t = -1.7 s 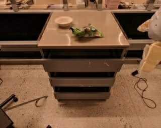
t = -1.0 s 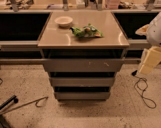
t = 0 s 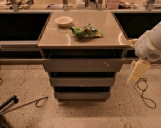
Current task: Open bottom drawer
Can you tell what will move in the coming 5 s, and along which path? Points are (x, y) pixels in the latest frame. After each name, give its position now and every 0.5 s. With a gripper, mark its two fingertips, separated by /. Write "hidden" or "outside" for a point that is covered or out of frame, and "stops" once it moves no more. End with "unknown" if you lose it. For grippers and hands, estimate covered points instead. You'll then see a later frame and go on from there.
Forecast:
robot gripper with yellow fingers: (128, 41)/(130, 82) (118, 56)/(123, 92) (115, 61)/(120, 95) (108, 69)/(111, 100) (102, 75)/(106, 104) (99, 80)/(102, 108) (97, 85)/(99, 112) (94, 89)/(95, 114) (94, 91)/(94, 114) (94, 93)/(92, 115) (92, 94)/(90, 115)

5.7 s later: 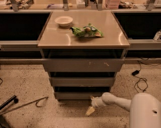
gray drawer: (82, 94) (82, 94) (82, 94) (82, 94) (82, 93) (82, 93) (82, 93) (82, 94) (82, 96) (82, 98) (82, 100)
robot gripper with yellow fingers: (90, 96)/(86, 115) (90, 93)/(85, 112) (89, 91)/(84, 110) (88, 91)/(83, 109) (86, 90)/(82, 108) (86, 89)/(81, 107) (86, 89)/(80, 107) (86, 91)/(80, 109) (86, 95)/(83, 112) (86, 98)/(83, 115) (86, 101)/(84, 118)

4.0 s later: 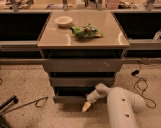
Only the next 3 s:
gray drawer: (82, 96) (82, 98) (82, 100) (82, 103) (82, 106) (82, 107) (82, 109)
robot gripper with yellow fingers: (86, 95)/(83, 112) (86, 98)/(83, 115) (86, 101)/(84, 118) (86, 105)/(84, 122) (87, 112)/(85, 127) (87, 116)/(85, 127) (86, 120)/(86, 127)

